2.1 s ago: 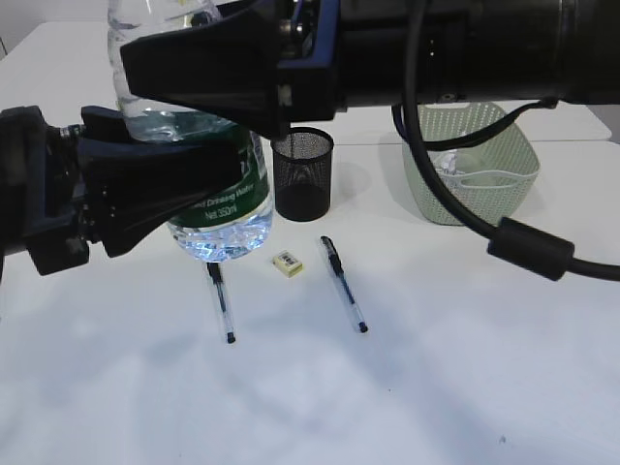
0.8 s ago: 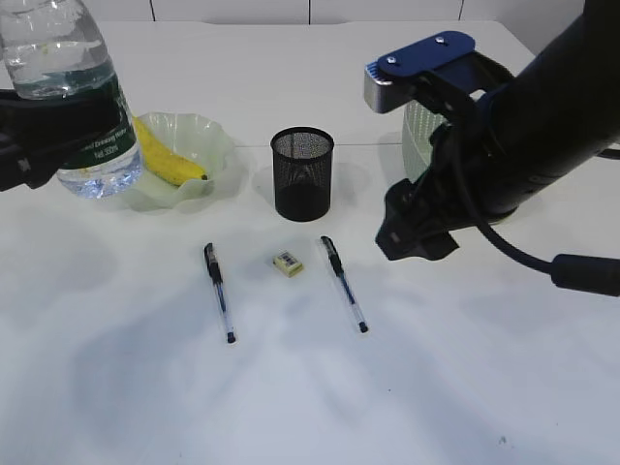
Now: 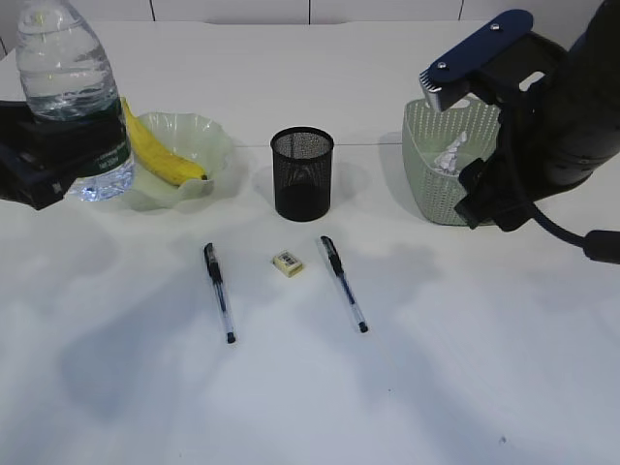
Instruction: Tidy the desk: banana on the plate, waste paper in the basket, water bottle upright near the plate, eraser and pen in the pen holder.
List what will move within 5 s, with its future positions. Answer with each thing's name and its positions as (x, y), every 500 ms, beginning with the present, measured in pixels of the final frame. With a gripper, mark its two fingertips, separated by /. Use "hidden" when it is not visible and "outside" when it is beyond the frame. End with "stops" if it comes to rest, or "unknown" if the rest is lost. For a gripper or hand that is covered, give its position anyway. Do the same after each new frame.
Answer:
clear water bottle with green label: (74, 96) (94, 134) (115, 173) (136, 212) (138, 214) (140, 218) (143, 223) stops
robot's left gripper: (81, 114)/(110, 127) (109, 193)/(135, 201) (130, 226)/(154, 232) (142, 234)/(165, 240) (146, 235)/(169, 243) (147, 238)/(174, 248) (140, 226)/(174, 240) (116, 154)/(155, 170) (34, 67)/(82, 71) outside/(21, 103) outside
robot's right gripper: (480, 213)/(527, 173) (485, 207)/(531, 166) (486, 206)/(532, 165) (486, 206)/(531, 165) (487, 207)/(533, 166) (487, 207)/(533, 166) (489, 204)/(534, 163) stops

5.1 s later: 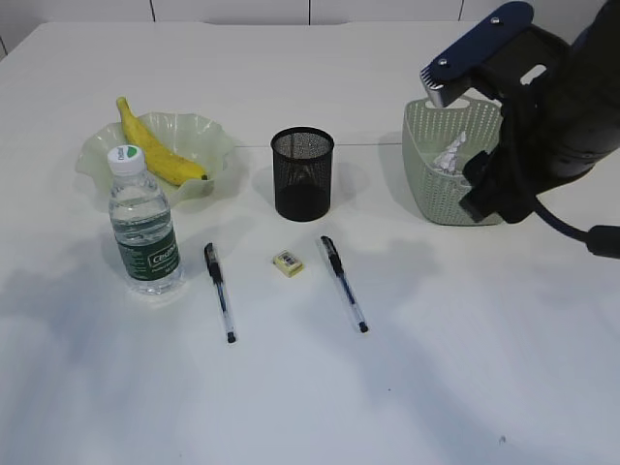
small yellow eraser: (288, 264) (288, 264) (288, 264) (288, 264) (288, 264) (288, 264) (288, 264) hidden hidden (288, 249) (312, 186)
robot's right gripper: (485, 203)/(531, 162) (445, 171)/(495, 137) (358, 176)/(401, 153) (303, 255)/(339, 232) (286, 261)/(319, 237) (269, 260)/(301, 237) (265, 271)/(295, 250) (266, 282)/(295, 261) (270, 278)/(288, 265) (275, 260)/(287, 252) (299, 189)/(311, 180)

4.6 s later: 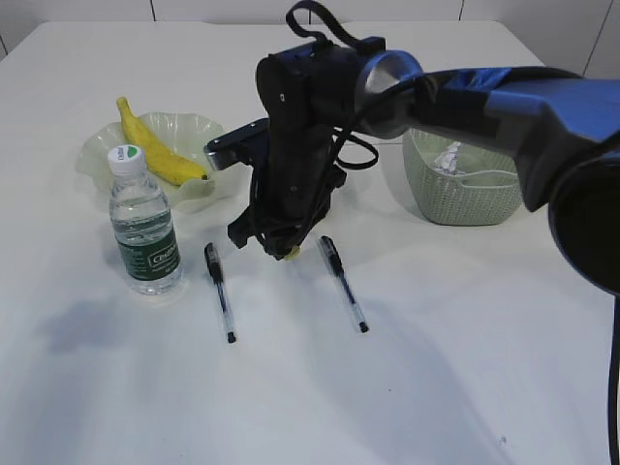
small yellow eraser: (288, 249) (317, 172) (319, 129) (311, 122) (301, 150) (294, 199) (294, 199) (294, 199) hidden hidden hidden
robot's right gripper: (279, 252)/(291, 244) (311, 173)/(323, 164) (320, 105)/(333, 100) (301, 123)/(313, 118) (294, 121)/(316, 113) (305, 146)/(331, 136) (329, 164)/(359, 157) (316, 203)/(346, 196) (323, 237)/(352, 228) (327, 259)/(355, 250) (325, 267)/(353, 258)

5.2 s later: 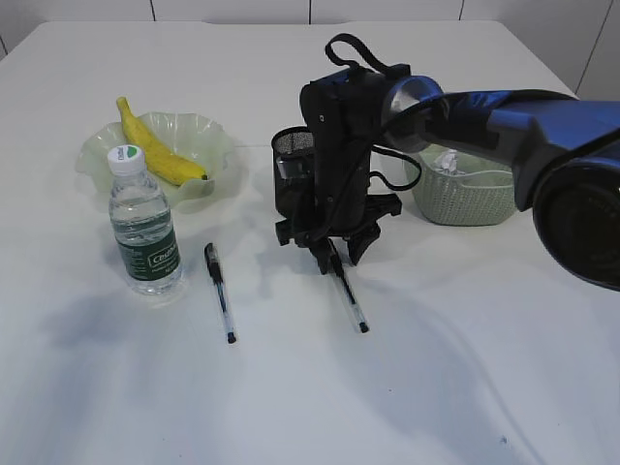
clear pen with black cap: (344, 284) (348, 282) (347, 227) (334, 140) (329, 96) (338, 78) (337, 73) (323, 76) (311, 87) (302, 101) (301, 118)
robot's right gripper: (325, 268)/(351, 260) (334, 266)/(339, 265) (331, 210)/(335, 209) (313, 102)/(317, 101) (305, 68)/(309, 67) (343, 41)/(348, 40) (338, 28)/(343, 27) (307, 47)/(311, 46) (302, 60)/(306, 59) (296, 80)/(300, 79) (293, 88)/(297, 87)

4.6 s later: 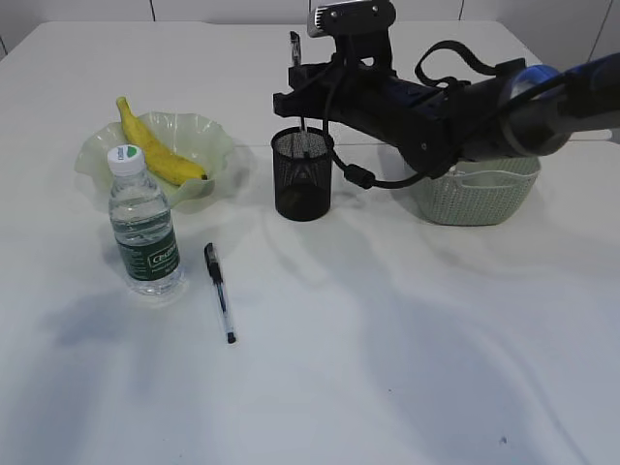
clear pen with black cap: (301, 103) (301, 121) (301, 138) (300, 156) (300, 157) (300, 157) hidden hidden hidden hidden hidden
robot's right gripper: (295, 81)/(299, 80) (293, 88)/(297, 87) (288, 90)/(302, 86) (296, 65)/(311, 62) (343, 89)/(361, 86) (357, 217)/(377, 215) (259, 211)/(291, 215) (248, 219)/(280, 223) (223, 241)/(253, 241) (218, 276)/(246, 276) (212, 287)/(240, 287)

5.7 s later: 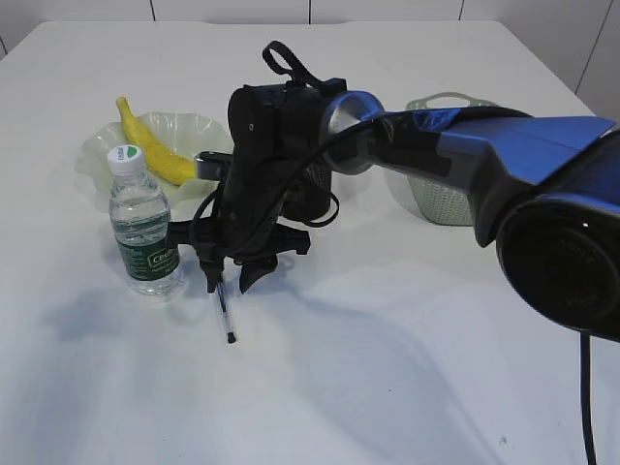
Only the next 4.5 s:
clear pen with black cap: (220, 293) (220, 293) (220, 293) (224, 292) (241, 288) (244, 288) (244, 288) (248, 283) (260, 262) (272, 241)
robot's right gripper: (211, 287)/(238, 287) (209, 293)/(236, 290) (215, 298)/(241, 295) (219, 301)/(241, 299) (249, 308)/(261, 305) (236, 282)/(253, 277) (234, 290)/(252, 284) (241, 287)/(245, 286) (243, 273)/(247, 272) (269, 238)/(273, 236)

